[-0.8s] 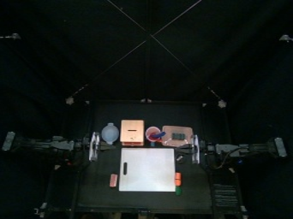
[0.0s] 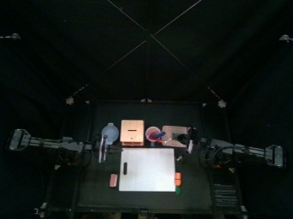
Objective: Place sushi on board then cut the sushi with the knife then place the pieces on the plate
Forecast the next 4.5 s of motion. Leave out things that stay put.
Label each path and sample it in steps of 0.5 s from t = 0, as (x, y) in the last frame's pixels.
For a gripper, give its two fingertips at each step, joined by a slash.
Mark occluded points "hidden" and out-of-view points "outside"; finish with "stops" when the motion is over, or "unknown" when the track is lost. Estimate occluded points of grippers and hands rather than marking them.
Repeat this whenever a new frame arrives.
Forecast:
dark green sushi roll: (179, 136) (179, 136) (179, 136) (179, 136) (179, 136) (177, 136) (175, 138) (170, 149) (163, 159) (153, 165)
robot's right gripper: (177, 139)/(177, 139) (178, 142)/(181, 133) (180, 140)/(183, 130) (181, 141)/(183, 131) (180, 142)/(182, 133) (179, 140)/(181, 134) (174, 143)/(178, 137) (170, 155)/(174, 149) (162, 164)/(167, 160) (152, 167)/(159, 164)

